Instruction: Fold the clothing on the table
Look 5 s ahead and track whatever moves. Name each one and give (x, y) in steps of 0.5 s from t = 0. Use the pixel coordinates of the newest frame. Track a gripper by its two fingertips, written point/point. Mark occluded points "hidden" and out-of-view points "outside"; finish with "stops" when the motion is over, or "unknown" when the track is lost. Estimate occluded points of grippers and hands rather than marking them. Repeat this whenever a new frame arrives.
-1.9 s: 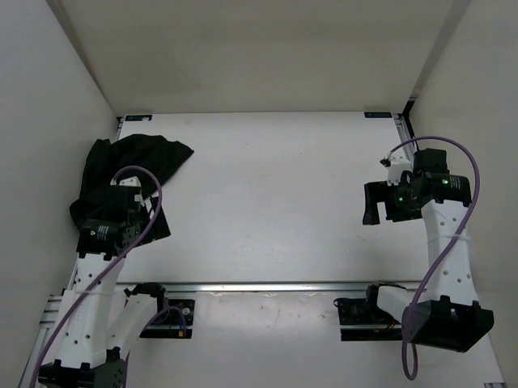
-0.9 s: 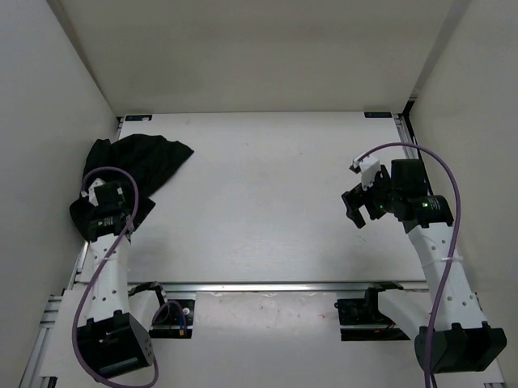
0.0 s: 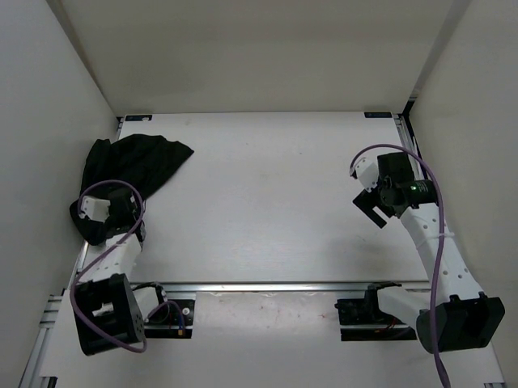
black pleated skirt: (124, 175) (124, 175) (124, 175) (124, 174) (136, 170) (201, 173) (266, 177) (286, 178) stops
robot's left gripper: (126, 219)/(133, 195) (117, 203)/(123, 179) (114, 208)/(119, 183) (118, 198)/(118, 198) (116, 163)/(116, 163) (182, 113)/(182, 113) (264, 162)/(281, 155) (215, 153)/(232, 144) (222, 194)/(244, 192) (211, 197)/(234, 194) (207, 203)/(229, 199)
robot's right gripper: (382, 217)/(404, 195) (390, 218)/(412, 195) (394, 214)/(415, 191) (393, 215)/(415, 192) (395, 213)/(420, 194) (389, 216)/(418, 203) (368, 193)/(395, 182) (356, 200)/(373, 202) (348, 211)/(364, 219) (347, 215)/(362, 225) (339, 221)/(355, 230)

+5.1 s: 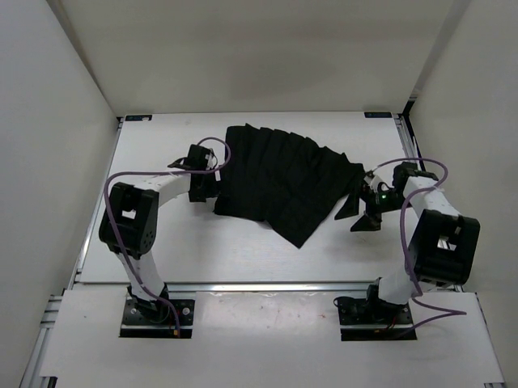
black pleated skirt: (285, 179) (285, 179) (285, 179) (287, 179) (305, 183) (320, 189) (324, 190) (329, 191) (328, 193) (321, 197) (308, 201)
robot's left gripper: (206, 200)/(229, 196) (215, 196)/(237, 195) (218, 196)/(233, 196) (219, 197)/(230, 197) (225, 201)/(246, 200) (246, 186)/(266, 183) (264, 211)/(285, 213) (276, 232)/(297, 231) (292, 232)/(310, 227) (283, 230)/(283, 230) (242, 231)/(260, 224)
robot's right gripper: (335, 218)/(350, 229) (315, 215)/(328, 227) (305, 221)/(316, 230) (313, 222)/(313, 222) (356, 193)/(356, 193) (376, 169)/(376, 169) (365, 212)/(365, 212) (367, 220)/(367, 220) (369, 223)/(369, 223) (370, 227)/(370, 227) (376, 209)/(398, 222)

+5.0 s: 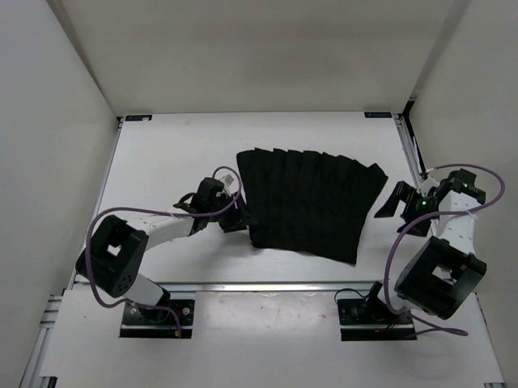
black pleated skirt: (308, 201) (307, 202) (307, 202) (307, 202) (307, 202) (307, 202) (308, 202) (321, 202) (325, 202) (317, 203) (303, 205)
robot's left gripper: (247, 227)/(258, 222) (242, 227)/(260, 220) (244, 231)/(262, 225) (251, 216)/(269, 210) (253, 209)/(269, 201) (255, 198)/(270, 190) (254, 200)/(271, 191) (255, 198)/(270, 189) (252, 202)/(269, 196) (306, 166)/(306, 166) (302, 175)/(302, 175)
robot's right gripper: (376, 216)/(397, 230) (360, 203)/(375, 215) (370, 195)/(370, 195) (352, 178)/(352, 178) (391, 207)/(391, 207) (377, 171)/(377, 171) (366, 171)/(366, 171) (398, 192)/(398, 192) (375, 165)/(396, 168) (379, 184)/(379, 184) (390, 190)/(390, 190)

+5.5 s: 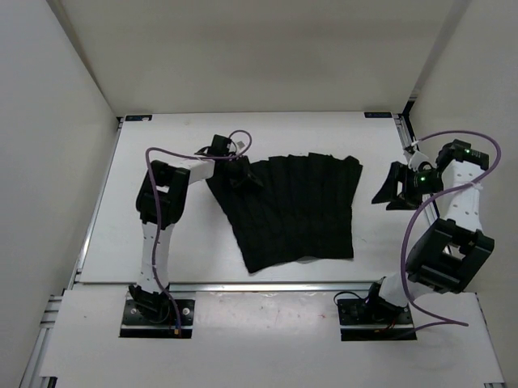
black pleated skirt: (289, 207) (282, 206) (280, 205) (280, 205) (280, 205) (280, 205) (280, 205) (277, 206) (274, 209) (272, 204) (271, 183)
robot's left gripper: (258, 189)/(263, 187) (242, 193)/(259, 186) (226, 256)/(242, 248) (222, 241)/(232, 231) (233, 248)/(249, 239) (238, 246)/(254, 239) (239, 248)/(253, 242) (243, 253)/(243, 253) (230, 245)/(230, 245) (224, 237)/(224, 237) (229, 202)/(229, 202)
robot's right gripper: (372, 201)/(386, 207) (351, 222)/(367, 231) (346, 221)/(360, 229) (342, 227)/(357, 232) (342, 234)/(357, 241) (340, 238)/(352, 243) (338, 238)/(341, 239) (337, 239)/(337, 239) (342, 232)/(342, 232) (341, 211)/(341, 211) (337, 180)/(337, 180)

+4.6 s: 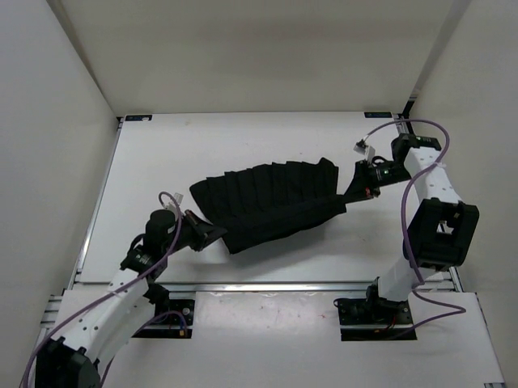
black pleated skirt: (272, 202) (270, 177) (267, 161) (264, 160) (264, 160) (264, 160) (263, 159) (254, 158) (236, 158) (223, 159) (215, 162)
robot's left gripper: (225, 230)/(225, 230) (229, 195)/(229, 195) (224, 169)/(231, 152) (226, 156)/(234, 139) (225, 143)/(242, 132) (226, 140)/(248, 141) (227, 148)/(231, 148) (217, 148)/(218, 148) (197, 156)/(198, 155) (179, 156)/(181, 155) (167, 164)/(188, 154)
robot's right gripper: (341, 202)/(341, 202) (336, 172)/(336, 172) (322, 135)/(334, 137) (341, 142)/(354, 146) (323, 154)/(339, 153) (342, 145)/(360, 145) (346, 148)/(363, 149) (346, 151)/(363, 153) (343, 153)/(361, 154) stops

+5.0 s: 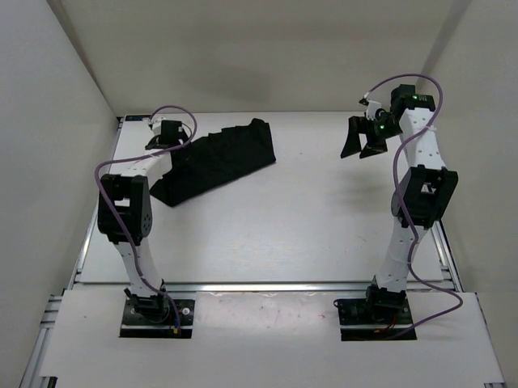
black pleated skirt: (215, 162) (215, 163) (210, 166) (206, 167) (207, 169) (214, 185) (227, 217) (227, 224) stops
robot's left gripper: (167, 164)/(188, 154) (192, 169)/(194, 168) (181, 184)/(181, 184) (197, 164)/(197, 164) (213, 169)/(213, 169) (221, 188)/(221, 188) (229, 237)/(229, 237) (203, 221)/(218, 205) (217, 250)/(229, 232) (252, 253)/(274, 241) (258, 265)/(280, 253)
robot's right gripper: (341, 157)/(359, 157) (344, 158)/(361, 160) (350, 161)/(368, 163) (349, 164)/(366, 166) (353, 167)/(372, 169) (357, 168)/(376, 170) (353, 188)/(372, 191) (334, 209)/(348, 210) (328, 213)/(340, 217) (324, 215)/(338, 216) (321, 211)/(334, 214)

